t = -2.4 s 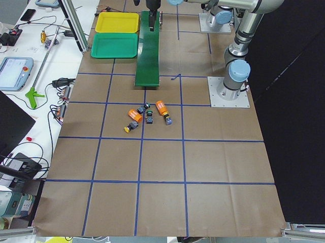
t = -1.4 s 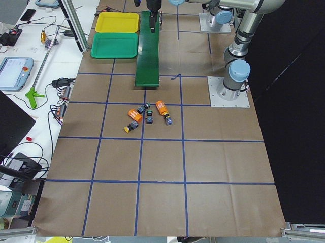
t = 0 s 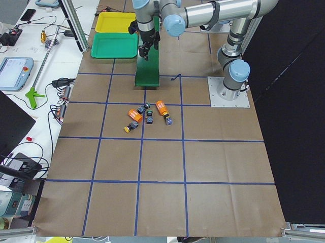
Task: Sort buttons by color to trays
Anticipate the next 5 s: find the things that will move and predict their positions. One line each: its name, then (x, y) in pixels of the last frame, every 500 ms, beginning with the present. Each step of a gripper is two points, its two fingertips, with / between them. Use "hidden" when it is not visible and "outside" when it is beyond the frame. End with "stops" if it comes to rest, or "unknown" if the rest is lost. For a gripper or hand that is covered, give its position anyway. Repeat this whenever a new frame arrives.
orange cylinder: (161, 107) (161, 107) (161, 107) (161, 107) (162, 108) (158, 99) (151, 84) (146, 71) (148, 70) (148, 67) (149, 62)
robot's left gripper: (147, 60)/(156, 50) (146, 85)/(156, 76) (151, 100)/(162, 92) (154, 109)/(165, 101) (156, 110)/(165, 103) (154, 107)/(160, 103) (144, 86)/(151, 83) (143, 70)/(150, 69) (145, 70)/(152, 69) (141, 71)/(154, 69) (140, 85)/(154, 81)
robot's right gripper: outside outside outside outside outside outside outside outside (164, 0)/outside (161, 4)/(149, 2) (164, 4)/(151, 3)

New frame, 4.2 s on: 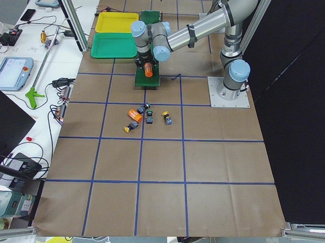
orange cylinder: (148, 69) (149, 64) (149, 59) (149, 54) (150, 50) (150, 46) hidden hidden hidden (150, 25) (150, 23)
yellow push button: (167, 118) (167, 118) (167, 118) (167, 118) (168, 118) (167, 114) (160, 98) (152, 82) (147, 69) (148, 69) hidden
robot's left gripper: (146, 70)/(153, 69) (140, 75)/(153, 72) (145, 97)/(159, 92) (159, 114)/(172, 107) (163, 120)/(175, 114) (166, 121)/(173, 117) (154, 106)/(159, 105) (143, 80)/(148, 79) (146, 71)/(151, 70) (145, 71)/(151, 70) (137, 78)/(151, 75)
robot's right gripper: (161, 2)/(149, 0) (162, 4)/(150, 3) (166, 5)/(154, 4) (169, 6)/(157, 5) (168, 5)/(156, 4) (167, 4)/(154, 4) (169, 7)/(156, 8) stops

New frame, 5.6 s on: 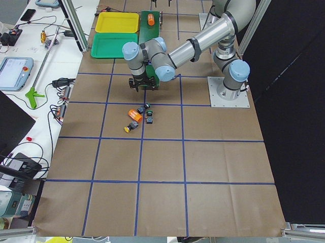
orange cylinder: (151, 19) (151, 16) hidden hidden hidden hidden hidden hidden hidden (150, 7) (150, 7)
yellow push button: hidden hidden hidden hidden (150, 42) hidden hidden hidden hidden (129, 11) (129, 12)
green push button: (143, 108) (143, 108) (143, 108) (143, 108) (143, 104) (144, 92) (145, 79) hidden hidden hidden hidden
robot's left gripper: (139, 92)/(153, 90) (139, 98)/(153, 99) (138, 103)/(150, 107) (140, 106)/(150, 110) (141, 106)/(146, 108) (141, 98)/(147, 98) (142, 80)/(148, 79) (143, 73)/(150, 71) (137, 79)/(150, 75) (135, 98)/(147, 92) (128, 112)/(140, 106)
robot's right gripper: (169, 7)/(157, 8) (165, 9)/(153, 9) (162, 16)/(149, 15) (160, 29)/(148, 28) (160, 37)/(148, 36) (158, 35)/(147, 35) (157, 32)/(147, 32) (153, 28)/(148, 28) (148, 19)/(143, 19) (134, 14)/(129, 13) (128, 17)/(123, 16)

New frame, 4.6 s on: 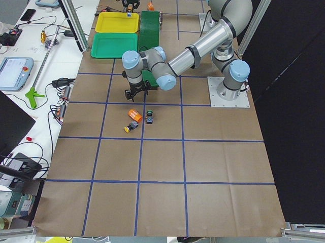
green push button: hidden hidden (148, 49) hidden hidden hidden hidden hidden hidden hidden (139, 11)
orange cylinder: (135, 115) (135, 116) (136, 116) (136, 103) (137, 83) (139, 67) (146, 65) (148, 63) (149, 60) (149, 55) (150, 49)
robot's left gripper: (133, 101)/(146, 95) (128, 114)/(140, 108) (130, 118)/(140, 112) (132, 115)/(138, 111) (130, 87)/(137, 85) (137, 66)/(144, 65) (144, 66)/(151, 65) (144, 68)/(154, 66) (143, 77)/(155, 73) (144, 92)/(157, 87) (145, 100)/(158, 94)
robot's right gripper: (132, 13)/(127, 13) (128, 18)/(123, 17) (132, 12)/(121, 10) (142, 9)/(130, 7) (153, 19)/(141, 18) (157, 29)/(145, 28) (156, 33)/(145, 32) (154, 29)/(143, 29) (151, 27)/(145, 26) (149, 22)/(145, 22) (142, 14)/(138, 13)

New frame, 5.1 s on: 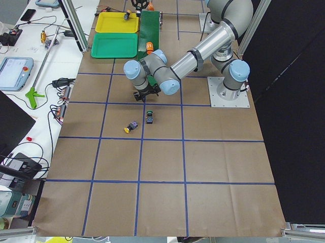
green push button: (139, 11) (134, 28) (130, 44) (129, 45) hidden hidden hidden hidden hidden hidden (129, 45)
orange cylinder: (150, 48) (150, 44) (150, 39) (150, 35) (150, 31) (151, 27) (151, 22) (151, 19) (151, 16) hidden hidden
green push button: (149, 117) (149, 117) (149, 117) (147, 117) (145, 105) (142, 84) (141, 72) (142, 67) hidden hidden (144, 51)
robot's left gripper: (145, 101)/(157, 95) (143, 111)/(156, 107) (143, 118)/(156, 115) (146, 121)/(154, 119) (143, 109)/(150, 109) (140, 85)/(146, 84) (141, 72)/(146, 71) (137, 71)/(148, 69) (135, 86)/(148, 82) (136, 99)/(150, 99) (134, 108)/(147, 111)
robot's right gripper: (140, 14)/(136, 13) (130, 24)/(126, 23) (130, 37)/(124, 36) (132, 28)/(120, 26) (145, 11)/(132, 10) (157, 4)/(145, 4) (160, 5)/(148, 6) (161, 6)/(148, 6) (161, 7)/(149, 8) (158, 12)/(146, 11) (156, 20)/(144, 18)

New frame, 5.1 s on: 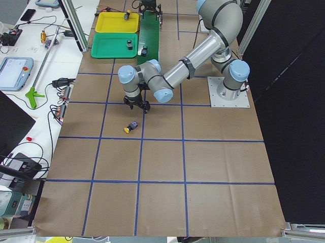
green push button: (144, 51) (145, 46) (145, 42) (145, 38) (146, 33) (145, 28) (140, 24) (133, 21) (127, 19) (126, 26) (125, 35)
yellow push button: (131, 127) (131, 127) (131, 127) (130, 127) (134, 117) (137, 98) (140, 84) (143, 76) (146, 67) (147, 62) (147, 57)
robot's left gripper: (133, 109)/(146, 113) (128, 115)/(140, 120) (126, 121)/(138, 126) (130, 124)/(136, 128) (133, 117)/(138, 119) (136, 97)/(143, 96) (138, 78)/(144, 77) (142, 72)/(150, 70) (141, 66)/(153, 60) (147, 53)/(154, 44) (152, 43)/(154, 33)
robot's right gripper: (156, 22)/(144, 20) (153, 34)/(142, 31) (152, 40)/(140, 38) (150, 38)/(138, 36) (148, 33)/(137, 31) (147, 31)/(140, 30) (145, 25)/(140, 25) (140, 16)/(135, 15) (130, 19)/(125, 18) (124, 33)/(119, 32) (129, 31)/(118, 29)

